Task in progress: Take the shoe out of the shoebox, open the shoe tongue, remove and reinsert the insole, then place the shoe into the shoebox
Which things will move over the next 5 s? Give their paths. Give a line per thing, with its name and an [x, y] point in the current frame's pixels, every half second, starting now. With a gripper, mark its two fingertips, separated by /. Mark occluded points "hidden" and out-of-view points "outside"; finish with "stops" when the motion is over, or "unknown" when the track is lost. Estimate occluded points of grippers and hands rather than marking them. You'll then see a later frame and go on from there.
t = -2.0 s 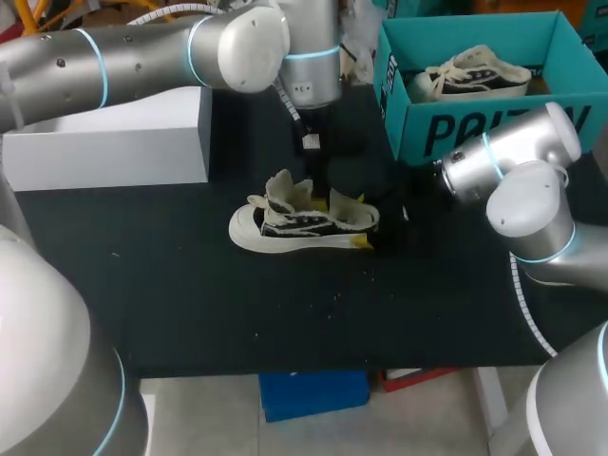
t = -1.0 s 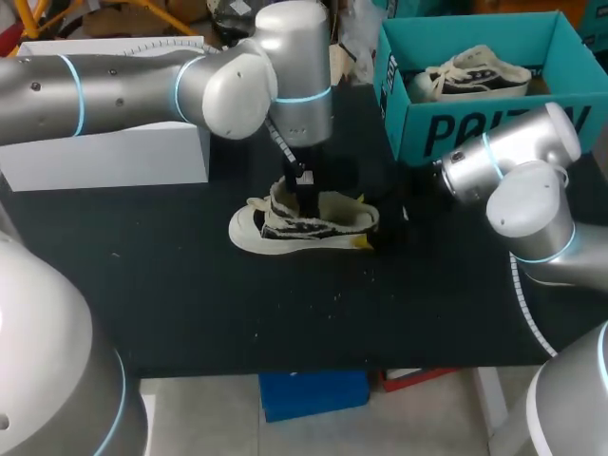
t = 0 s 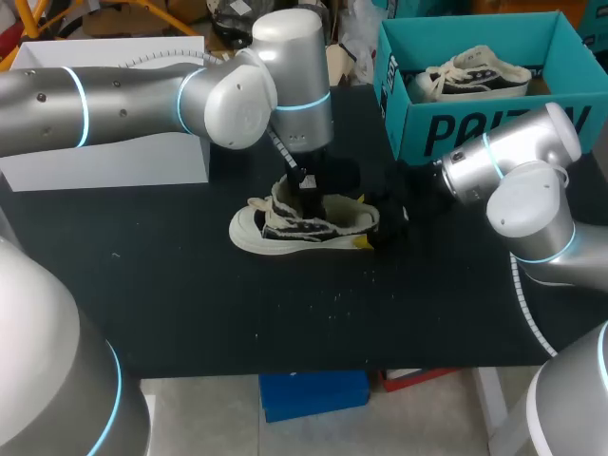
robot's left gripper: [322, 239]/[322, 244] [319, 234]/[318, 242] [314, 230]/[314, 243] [308, 229]/[308, 241] [306, 237]/[305, 239] [310, 236]/[310, 238] [315, 236]/[315, 237] [317, 230]/[317, 231] [320, 223]/[319, 224] [327, 223]/[323, 235] [330, 221]/[323, 243]

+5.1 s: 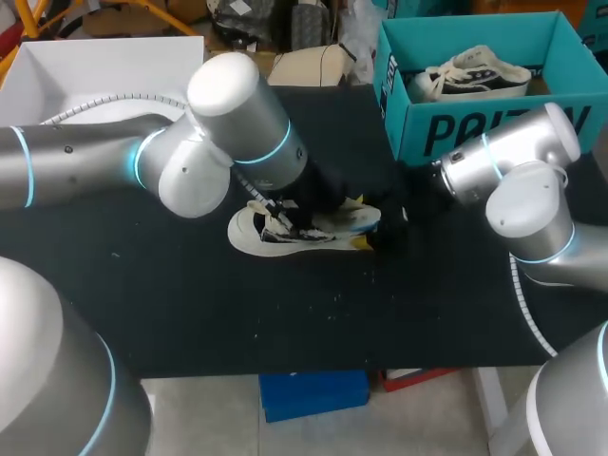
blue and white insole: [313, 225] [314, 224] [314, 223] [316, 221] [323, 212] [339, 196] [337, 190] [333, 178] [331, 169] [334, 162] [345, 141]
robot's left gripper: [330, 220]/[323, 242] [336, 215]/[331, 239] [347, 212]/[344, 233] [350, 221]/[349, 226] [356, 213]/[355, 218] [381, 188]/[379, 193] [374, 186]/[371, 191] [362, 155]/[360, 160] [356, 156]/[355, 161] [359, 144]/[358, 149] [371, 114]/[370, 117]

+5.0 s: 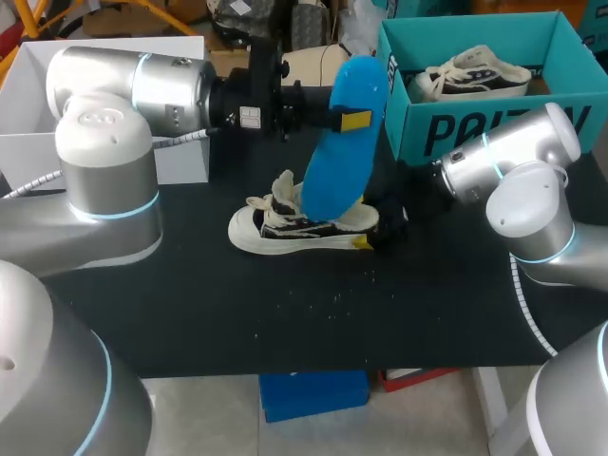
blue and white insole: [345, 141] [353, 144] [360, 147] [367, 148] [366, 145] [366, 141] stops
robot's left gripper: [371, 114]/[370, 117] [373, 106]/[373, 110] [374, 109]/[374, 113] [380, 103]/[380, 104] [382, 95]/[382, 97] stops
robot's right gripper: [351, 243]/[350, 215] [351, 243]/[350, 215] [351, 243]/[350, 215] [351, 243]/[350, 215] [351, 243]/[350, 215] [361, 244]/[360, 212] [360, 241]/[362, 208] [363, 235]/[365, 201] [356, 238]/[356, 205] [348, 234]/[346, 201] [349, 230]/[342, 197]

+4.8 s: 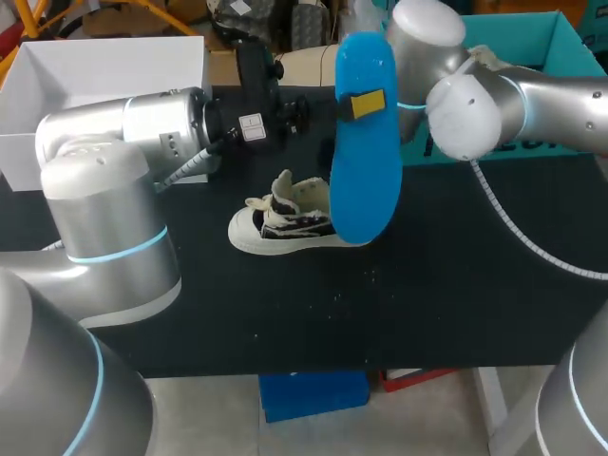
black and white canvas sneaker: [304, 219] [304, 219] [304, 219] [304, 219] [304, 219] [304, 219] [304, 219] [304, 219] [304, 219] [307, 211] [320, 183]
robot's right gripper: [345, 230]/[338, 196] [354, 232]/[349, 198] [361, 238]/[357, 205] [364, 240]/[359, 207] [369, 221]/[364, 188] [343, 204]/[337, 170] [319, 209]/[311, 175] [314, 216]/[304, 189] [313, 206]/[311, 202] [314, 202]/[314, 202] [330, 169]/[331, 168]

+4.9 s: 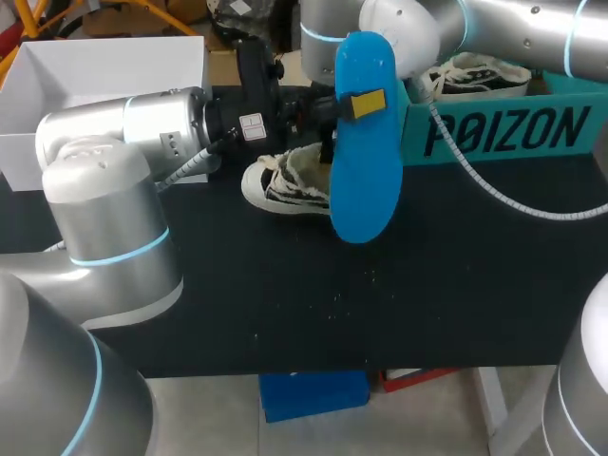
black and white canvas sneaker: [318, 182] [328, 183] [332, 183] [330, 189] [335, 204] stops
robot's right gripper: [326, 173]/[326, 173] [341, 172]/[341, 171] [342, 172]/[343, 172] [344, 182]/[345, 182] [332, 192]/[349, 191] [323, 189]/[367, 187] [323, 188]/[367, 187] [336, 156]/[377, 170] [351, 148]/[380, 174] [375, 136]/[387, 170] [385, 130]/[391, 166]

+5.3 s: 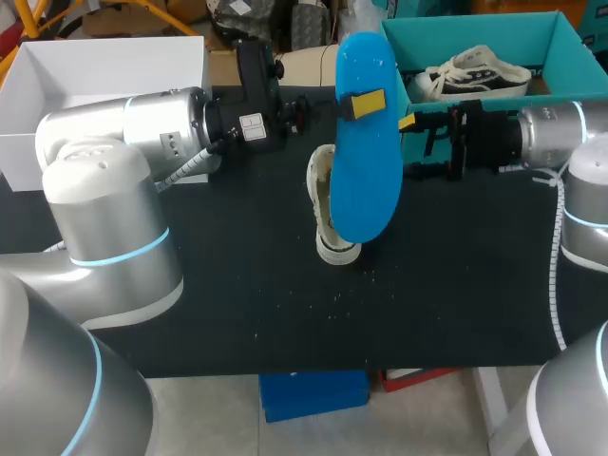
blue and white insole: [366, 139] [366, 139] [357, 142] [361, 150] [369, 184] [363, 204] [375, 206] [367, 223] [360, 239] [344, 218] [329, 197]
robot's left gripper: [383, 95]/[383, 97] [383, 95]/[383, 97] [380, 117]/[381, 121] [380, 126]/[381, 131] [396, 177]/[397, 184] [384, 202]/[384, 208] [406, 224]/[405, 230] [386, 251]/[385, 255] [378, 280]/[377, 282] [355, 279]/[355, 282] [342, 231]/[342, 233]

